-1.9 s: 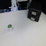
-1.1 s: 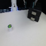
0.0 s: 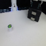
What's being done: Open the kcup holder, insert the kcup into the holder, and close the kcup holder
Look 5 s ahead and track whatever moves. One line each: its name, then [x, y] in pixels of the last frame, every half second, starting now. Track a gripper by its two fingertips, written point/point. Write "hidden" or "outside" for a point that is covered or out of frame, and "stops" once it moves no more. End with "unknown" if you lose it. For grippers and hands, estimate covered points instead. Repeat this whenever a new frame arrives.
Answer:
black k-cup holder drawer with beige handle: [35, 10] [35, 10] [35, 10] [35, 10] [35, 10] [35, 11] [35, 12] [34, 13] [34, 14] [34, 15] [33, 16]
robot gripper: [31, 6]/[38, 9] [32, 9]/[38, 12] [32, 12]/[37, 15] [31, 14]/[36, 16] [32, 14]/[36, 15] [31, 14]/[36, 16] [31, 16]/[36, 17] [31, 17]/[35, 19] [30, 19]/[35, 21] [29, 21]/[35, 23] [29, 22]/[34, 24]

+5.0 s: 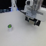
robot gripper: [29, 22]/[34, 24] [28, 21]/[35, 25] [25, 20]/[31, 26] [23, 19]/[26, 26] [20, 18]/[22, 26] [17, 19]/[18, 26] [13, 21]/[14, 28] [11, 24]/[10, 30] [10, 25]/[10, 32] [10, 26]/[10, 32] [10, 26]/[10, 32]

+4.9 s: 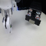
white k-cup with green lid: [10, 28] [10, 28] [10, 28] [10, 28] [12, 24] [16, 18] [21, 13] [25, 8] [30, 7] [32, 7] [33, 9]
robot gripper: [10, 26]/[10, 32] [10, 26]/[10, 31] [10, 27]/[10, 30] [10, 26]/[10, 29] [12, 22]/[12, 25] [16, 16]/[16, 18] [20, 10]/[22, 13] [24, 5]/[27, 7] [28, 4]/[32, 6] [31, 5]/[34, 6] [31, 6]/[35, 8]

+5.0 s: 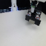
white k-cup with green lid: [33, 9] [33, 10] [33, 11] [32, 11] [32, 11] [32, 11] [32, 11] [32, 11] [32, 11] [33, 11] [34, 11]
robot gripper: [31, 6]/[35, 8] [32, 6]/[37, 8] [32, 6]/[38, 8] [32, 6]/[39, 8] [31, 6]/[38, 8] [30, 7]/[36, 8] [30, 8]/[36, 10] [30, 9]/[35, 11] [30, 10]/[35, 11] [31, 9]/[35, 10] [32, 9]/[36, 10]

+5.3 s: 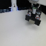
white k-cup with green lid: [34, 10] [34, 12] [34, 14] [34, 14] [33, 15] [33, 15] [33, 15] hidden hidden hidden hidden
black k-cup holder drawer with beige handle: [34, 16] [34, 16] [33, 16] [34, 16] [34, 16] [34, 16] [34, 16] [34, 16] [34, 16] [34, 14] [34, 13]
robot gripper: [33, 9]/[36, 10] [32, 11]/[36, 12] [32, 13]/[36, 14] [32, 12]/[37, 13] [32, 12]/[38, 13] [30, 13]/[38, 15] [29, 17]/[37, 19] [29, 20]/[36, 22] [29, 23]/[36, 23] [30, 22]/[36, 22] [32, 19]/[38, 19]

